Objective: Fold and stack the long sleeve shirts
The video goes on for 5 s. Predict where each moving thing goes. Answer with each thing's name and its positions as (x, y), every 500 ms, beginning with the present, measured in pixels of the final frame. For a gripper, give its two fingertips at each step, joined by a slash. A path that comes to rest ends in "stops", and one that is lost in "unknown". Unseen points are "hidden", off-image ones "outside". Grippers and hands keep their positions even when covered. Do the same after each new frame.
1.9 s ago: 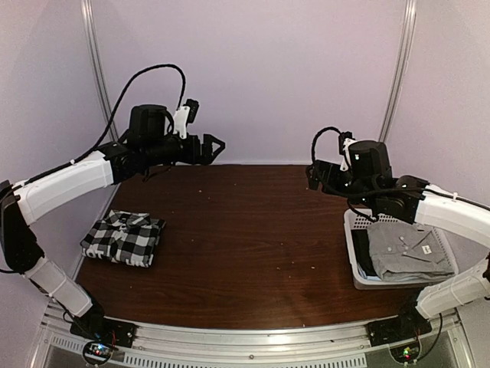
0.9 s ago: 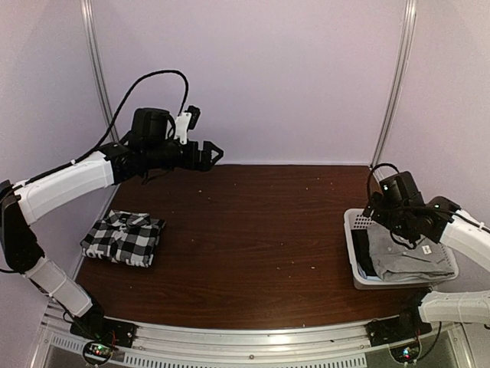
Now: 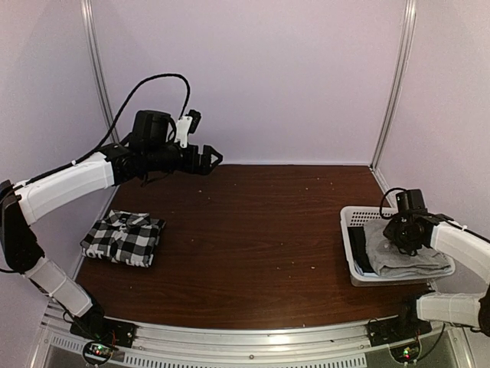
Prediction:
grey long sleeve shirt: (404, 248) (408, 238) (379, 162) (269, 164) (284, 148) (300, 154) (268, 213) (254, 239) (253, 239) (249, 239) (247, 242)
robot's left gripper: (197, 154)/(222, 159) (197, 154)/(222, 159) (197, 154)/(222, 159) (179, 139)/(205, 143) (169, 140)/(196, 143) (172, 151)/(199, 152) (145, 166)/(169, 158) (186, 196)/(207, 193) (202, 217)/(223, 214) (206, 219)/(223, 212) (201, 227)/(213, 215)
robot's right gripper: (394, 234)/(394, 235) (402, 199)/(402, 199) (379, 120)/(379, 120) (292, 104)/(292, 104) (289, 77)/(289, 77) (290, 90)/(291, 90) (198, 204)/(218, 195) (249, 203)/(268, 196) (264, 233)/(277, 227) (247, 230)/(247, 230) (214, 241)/(215, 241)

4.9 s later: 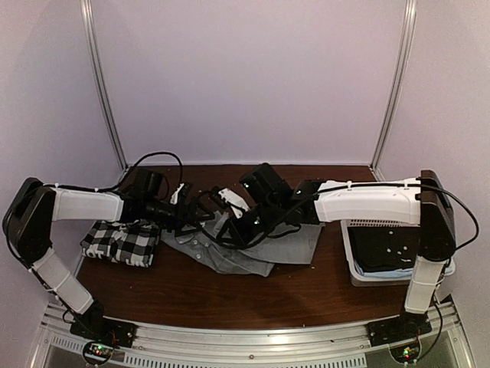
grey long sleeve shirt: (247, 241) (247, 243) (247, 244) (245, 247) (242, 248) (240, 250) (245, 246) (255, 226) (251, 213) (246, 209) (245, 209)
robot's left gripper: (201, 229)/(214, 216) (196, 230)/(206, 219) (200, 238)/(204, 234) (189, 254)/(189, 254) (178, 267)/(178, 267) (171, 276)/(171, 276) (170, 268)/(170, 268) (171, 227)/(171, 227) (183, 184)/(183, 184) (187, 169)/(188, 169) (179, 167)/(188, 164)
robot's right gripper: (219, 239)/(219, 239) (206, 248)/(206, 247) (198, 254)/(200, 253) (212, 232)/(225, 223) (236, 208)/(250, 200) (229, 234)/(241, 222) (248, 227)/(248, 227) (279, 198)/(279, 198) (276, 198)/(283, 198) (258, 211)/(276, 208) (260, 216)/(278, 213)

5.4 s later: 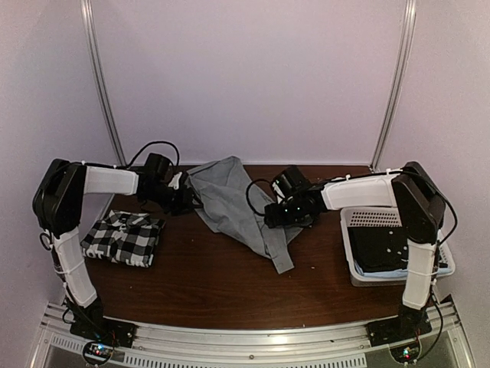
grey long sleeve shirt: (245, 209) (245, 209) (245, 209) (245, 209) (246, 206) (244, 200) (241, 191) (242, 185) (239, 194) stops
robot's left gripper: (193, 210)/(203, 206) (209, 215)/(218, 210) (210, 217)/(220, 212) (208, 218)/(219, 213) (217, 212)/(217, 212) (171, 178)/(171, 178) (146, 144)/(146, 144) (133, 135)/(133, 135) (134, 155)/(147, 146) (152, 165)/(169, 158) (208, 222)/(224, 221)
robot's right gripper: (266, 220)/(284, 218) (268, 222)/(284, 221) (266, 224)/(275, 224) (267, 223)/(272, 223) (268, 212)/(268, 212) (297, 182)/(297, 182) (326, 150)/(326, 150) (344, 147)/(347, 147) (311, 163)/(330, 162) (278, 203)/(299, 196) (268, 230)/(288, 220)

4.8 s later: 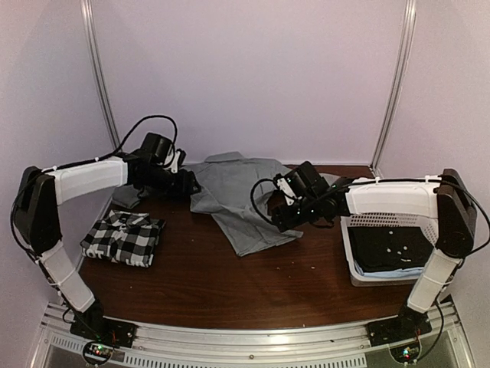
grey long sleeve shirt: (239, 195) (239, 195) (239, 195) (240, 203) (238, 211) (234, 219) (233, 221) stops
robot's left gripper: (183, 193)/(200, 190) (217, 236)/(233, 236) (230, 240)/(242, 242) (233, 247)/(233, 247) (198, 272)/(198, 272) (182, 267)/(190, 269) (189, 255)/(200, 256) (201, 222)/(213, 221) (203, 209)/(217, 208) (208, 210)/(210, 209) (197, 211)/(197, 211)
robot's right gripper: (273, 221)/(293, 212) (271, 231)/(288, 222) (278, 230)/(284, 227) (283, 233)/(284, 232) (285, 259)/(292, 257) (248, 270)/(264, 263) (242, 242)/(265, 237) (249, 231)/(267, 228) (254, 230)/(264, 229) (260, 232)/(263, 232) (277, 227)/(277, 227)

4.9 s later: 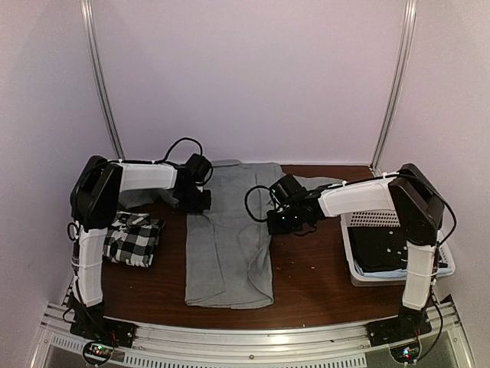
grey long sleeve shirt: (233, 222) (233, 232) (233, 237) (232, 239) (231, 240) (231, 240) (231, 240) (231, 240) (228, 239) (226, 238) (224, 240)
robot's left gripper: (201, 211)/(201, 211) (164, 213)/(164, 213) (160, 215)/(162, 215) (164, 205)/(166, 205) (181, 207)/(186, 206) (193, 228)/(199, 227) (191, 229)/(197, 229) (187, 229)/(193, 228) (182, 224)/(188, 224) (184, 221)/(190, 221) (191, 203)/(198, 202)
robot's right gripper: (273, 228)/(273, 228) (294, 231)/(294, 231) (296, 236)/(297, 236) (290, 245)/(293, 244) (290, 214)/(305, 214) (336, 182)/(352, 186) (356, 184)/(377, 192) (355, 196)/(371, 201) (359, 195)/(359, 195) (343, 167)/(344, 167) (285, 173)/(285, 173)

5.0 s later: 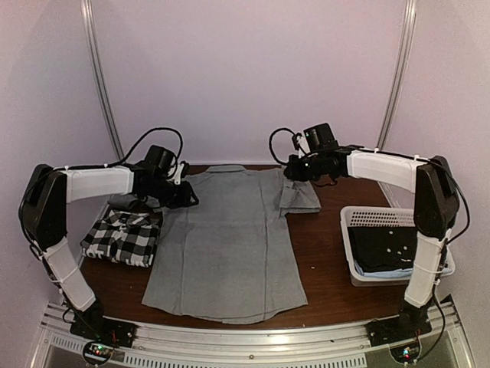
robot's left gripper: (191, 203)/(198, 202) (200, 210)/(206, 208) (216, 222)/(223, 221) (215, 226)/(224, 223) (213, 228)/(222, 224) (207, 228)/(215, 223) (207, 228)/(217, 219) (204, 229)/(214, 216) stops
robot's right gripper: (285, 173)/(285, 173) (237, 202)/(238, 202) (224, 204)/(235, 206) (232, 213)/(243, 214) (234, 222)/(247, 225) (234, 222)/(243, 225) (229, 223)/(235, 225) (209, 234)/(215, 235) (210, 238)/(217, 238) stops

